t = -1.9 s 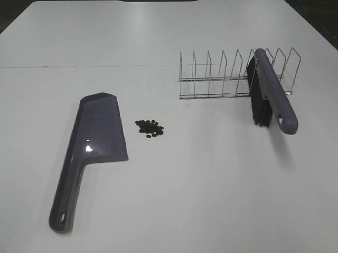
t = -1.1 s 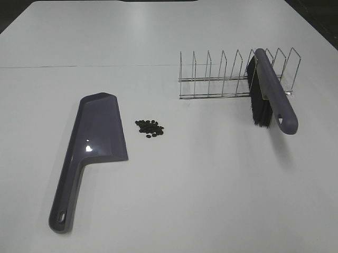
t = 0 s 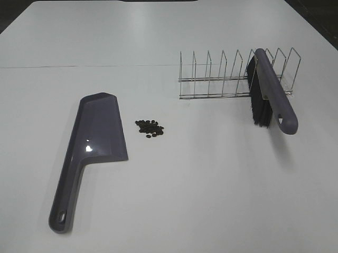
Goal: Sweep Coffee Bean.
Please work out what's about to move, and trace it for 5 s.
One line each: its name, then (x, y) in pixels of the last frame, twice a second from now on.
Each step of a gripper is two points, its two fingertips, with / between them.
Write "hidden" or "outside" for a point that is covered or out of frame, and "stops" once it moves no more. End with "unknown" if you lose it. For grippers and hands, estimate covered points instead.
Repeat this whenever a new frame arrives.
dark purple dustpan: (89, 150) (89, 150) (89, 150) (89, 150) (89, 150) (89, 150) (89, 150) (89, 150) (89, 150) (86, 150) (77, 146)
left gripper: outside outside outside outside outside (0, 180)/(5, 179) (13, 183)/(32, 181) (28, 185)/(60, 184) (42, 188)/(89, 186) (56, 183)/(75, 185) (37, 176)/(56, 179)

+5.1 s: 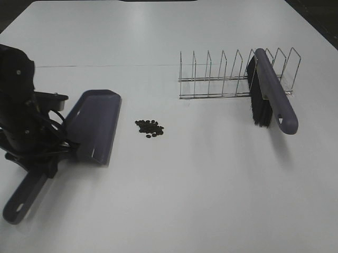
dark purple dustpan: (75, 145) (65, 132) (67, 129) (67, 130) (67, 130) (67, 130) (67, 130) (67, 130) (66, 131) (64, 134) (62, 137)
purple hand brush with black bristles: (269, 93) (269, 93) (269, 93) (269, 93) (269, 93) (269, 93) (269, 93) (270, 90) (276, 87) (289, 94) (302, 101)
left gripper: (32, 174)/(51, 178) (9, 156)/(25, 163) (8, 149)/(22, 157) (8, 150)/(22, 157) (8, 150)/(22, 158) (8, 150)/(22, 158) (8, 150)/(22, 158) (8, 150)/(22, 158) (8, 151)/(22, 159) (6, 154)/(20, 161) (5, 156)/(18, 164)
right gripper: outside outside outside outside outside (275, 39)/(317, 38) (251, 72)/(287, 71) (251, 90)/(279, 87) (264, 84)/(280, 81) (276, 92)/(293, 87) (288, 100)/(307, 93)

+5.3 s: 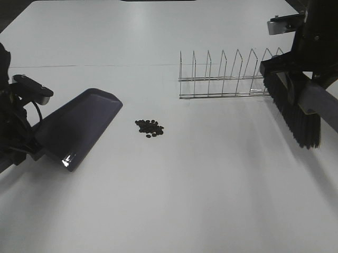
dark purple dustpan: (61, 138) (76, 142) (80, 145) (81, 150) (81, 152) (81, 153) (74, 145) (68, 120) (65, 100) stops
purple hand brush with black bristles: (309, 104) (268, 121) (215, 125) (175, 137) (125, 137) (110, 116) (135, 79) (208, 79) (273, 89) (296, 115) (305, 124)
dark coffee beans: (150, 128) (150, 128) (150, 128) (146, 129) (95, 145) (82, 151) (80, 136) (76, 109) (74, 88) stops
left gripper: (4, 158)/(17, 165) (20, 161)/(33, 169) (24, 164)/(37, 172) (27, 171)/(40, 180) (29, 175)/(42, 184) (29, 176)/(42, 185) (24, 171)/(42, 178) (22, 152)/(42, 158) (22, 137)/(43, 141) (23, 136)/(44, 140) (23, 135)/(45, 140)
right gripper: (294, 104)/(314, 96) (249, 120)/(265, 111) (195, 123)/(209, 115) (156, 131)/(171, 123) (114, 127)/(133, 126) (99, 106)/(120, 103) (124, 72)/(143, 68) (193, 77)/(213, 66) (255, 91)/(276, 77) (281, 115)/(302, 104) (291, 124)/(311, 115)

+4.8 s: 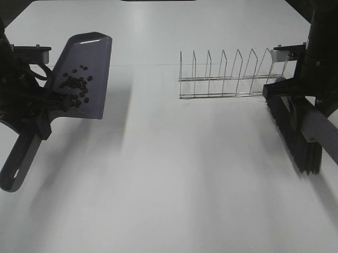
dark purple dustpan: (65, 98) (65, 98) (65, 98) (66, 97) (66, 97) (66, 97) (71, 98) (83, 121) (95, 122) (96, 123) (97, 125)
purple hand brush with black bristles: (311, 130) (297, 116) (283, 102) (279, 97) (277, 95) (268, 98) stops
dark coffee beans: (74, 86) (75, 86) (75, 86) (75, 86) (74, 85) (74, 85) (78, 87) (89, 111) (100, 114) (101, 116) (101, 119)
left gripper: (23, 135)/(45, 140) (24, 135)/(46, 140) (24, 135)/(46, 140) (25, 135)/(47, 139) (25, 135)/(48, 139) (25, 135)/(48, 139) (33, 139)/(56, 140) (49, 157)/(69, 159) (64, 153)/(83, 155) (64, 153)/(88, 154) (54, 139)/(92, 139)
right gripper: (296, 130)/(317, 120) (283, 115)/(301, 107) (269, 100)/(285, 94) (265, 94)/(281, 89) (264, 92)/(279, 86) (255, 81)/(286, 77) (261, 45)/(297, 42) (296, 40)/(337, 38) outside outside outside

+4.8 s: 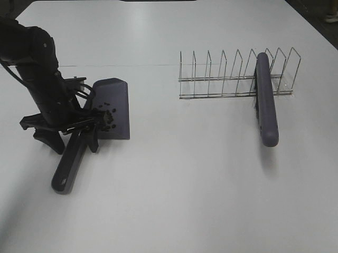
left gripper: (61, 154)/(95, 152) (44, 116)/(89, 118) (24, 69)/(63, 71) (4, 21)/(35, 24) outside outside outside outside outside outside outside

